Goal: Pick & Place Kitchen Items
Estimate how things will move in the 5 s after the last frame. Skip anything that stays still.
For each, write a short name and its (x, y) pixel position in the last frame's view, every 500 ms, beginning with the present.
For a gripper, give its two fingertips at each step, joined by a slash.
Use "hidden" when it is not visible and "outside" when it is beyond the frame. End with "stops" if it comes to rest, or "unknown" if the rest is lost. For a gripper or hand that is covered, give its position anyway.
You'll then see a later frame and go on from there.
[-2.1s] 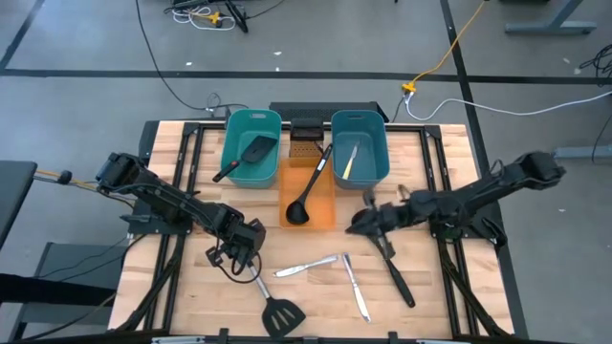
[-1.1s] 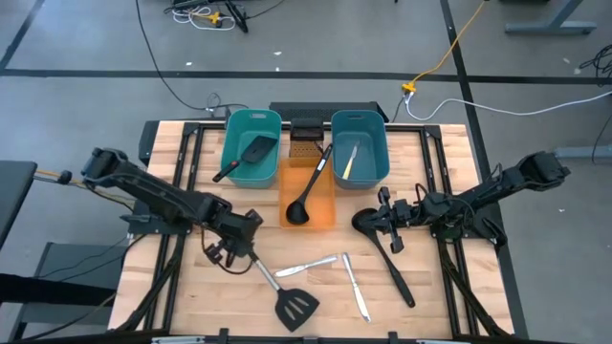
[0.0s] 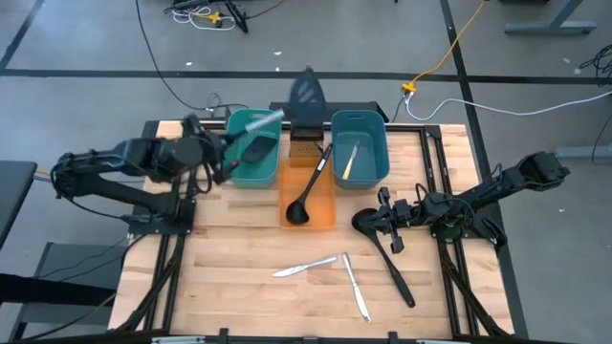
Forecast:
black slotted turner with metal handle: (276, 115) (251, 114) (242, 119) (237, 126) (232, 133) (233, 139) (238, 144) stops
robot's left gripper: (230, 136)/(234, 141) (203, 129)/(206, 135) (205, 126)/(207, 132) (203, 131)/(205, 137) (192, 144)/(194, 149) (194, 140)/(194, 145) (201, 139)/(200, 144) (201, 129)/(199, 140) (205, 122)/(208, 134) (225, 134)/(226, 135) (238, 152)/(238, 152)

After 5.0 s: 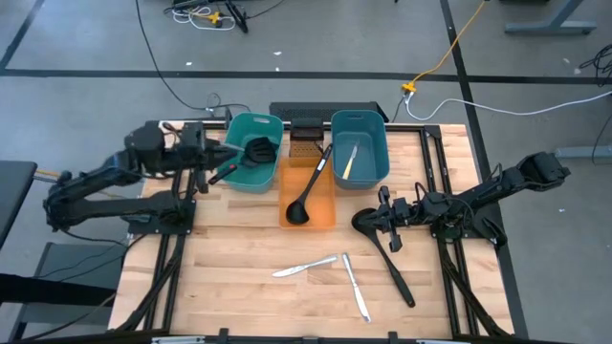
robot's left gripper: (238, 152)/(238, 152) (246, 179)/(246, 179) (246, 197)/(246, 197) (248, 205)/(248, 205) (247, 207)/(246, 207) stops
robot's right gripper: (358, 221)/(358, 220) (359, 222)/(359, 221) (359, 221)/(359, 221) (359, 221)/(358, 221) (344, 224)/(344, 223) (324, 248)/(323, 235) (321, 269)/(317, 255) (320, 268)/(318, 254) (316, 268)/(312, 253) (317, 261)/(315, 247) (319, 260)/(317, 250)

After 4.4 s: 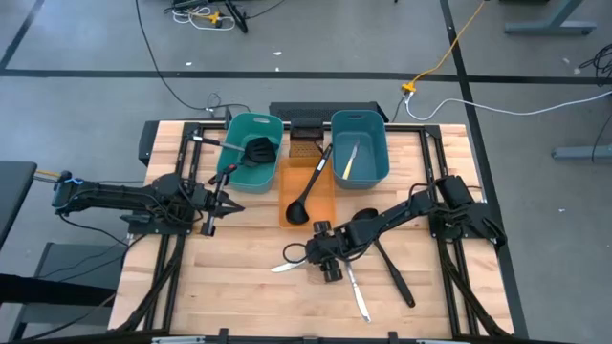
orange tray: (307, 193) (306, 196) (305, 199) (304, 203) stops
black ladle: (308, 188) (309, 194) (310, 199) (312, 204) stops
robot's right gripper: (317, 262)/(314, 249) (319, 260)/(317, 248) (320, 261)/(319, 255) (321, 262)/(320, 257) (325, 270)/(324, 265) (323, 265)/(322, 261) (324, 269)/(323, 265) (323, 266)/(322, 263) (321, 267)/(321, 265) (329, 272)/(327, 258) (334, 276)/(332, 266)

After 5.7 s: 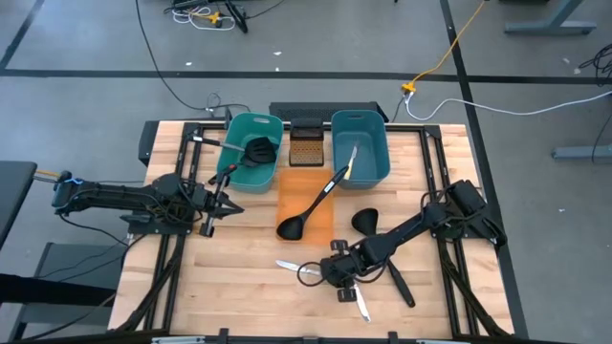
silver table knife: (309, 270) (309, 281) (308, 287) (305, 283) (305, 282) (306, 282) (306, 282) (306, 282) (307, 281) (300, 279) (288, 278)
robot's left gripper: (244, 211)/(244, 212) (244, 211)/(244, 212) (244, 211)/(244, 212) (243, 223)/(242, 223) (267, 252)/(266, 252) (291, 274)/(289, 281) (295, 279)/(295, 290) (315, 306)/(314, 314) (308, 300)/(308, 300) (302, 293)/(302, 293) (282, 297)/(282, 298)
robot's right gripper: (334, 283)/(332, 275) (338, 283)/(337, 278) (337, 281)/(337, 280) (328, 276)/(327, 271) (323, 274)/(322, 267) (322, 282)/(321, 278) (360, 254)/(360, 252) (368, 242)/(368, 241) stops

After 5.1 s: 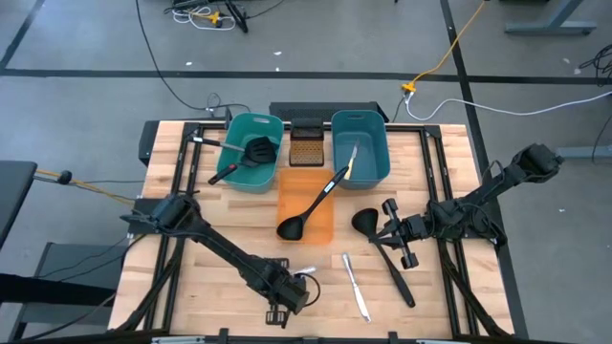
robot's left gripper: (283, 297)/(283, 298) (297, 274)/(297, 280) (294, 267)/(295, 279) (292, 268)/(293, 279) (291, 272)/(291, 274) (294, 270)/(294, 272) (294, 269)/(294, 272) (294, 270)/(294, 274) (295, 271)/(295, 274) stops
robot's right gripper: (369, 242)/(369, 240) (369, 242)/(369, 240) (369, 242)/(369, 240) (369, 242)/(369, 241) (369, 242)/(369, 241) (369, 242)/(369, 241) (369, 244)/(368, 242) (363, 248)/(362, 246) (353, 261)/(352, 259) (336, 281)/(334, 269) (326, 279)/(325, 266)

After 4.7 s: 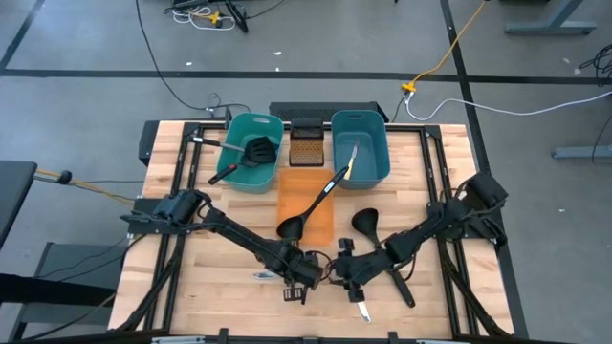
silver table knife: (287, 273) (290, 274) (293, 275) (295, 275) (296, 275) (297, 274) (297, 273) (297, 271) (298, 268) (305, 257) (317, 208)
robot's left gripper: (297, 272)/(297, 275) (301, 273)/(301, 276) (304, 273)/(305, 276) (306, 272)/(306, 275) (308, 271)/(309, 276) (308, 272)/(308, 275) (307, 270)/(308, 273) (309, 268)/(309, 271) (307, 270)/(307, 273) (314, 264)/(314, 267) (323, 221)/(323, 225)
robot's right gripper: (330, 282)/(328, 268) (324, 276)/(324, 264) (324, 276)/(324, 265) (325, 274)/(324, 269) (324, 273)/(324, 267) (323, 272)/(323, 267) (324, 275)/(324, 265) (334, 270)/(334, 259) (347, 276)/(347, 275) (375, 265)/(374, 265) (400, 264)/(399, 263)

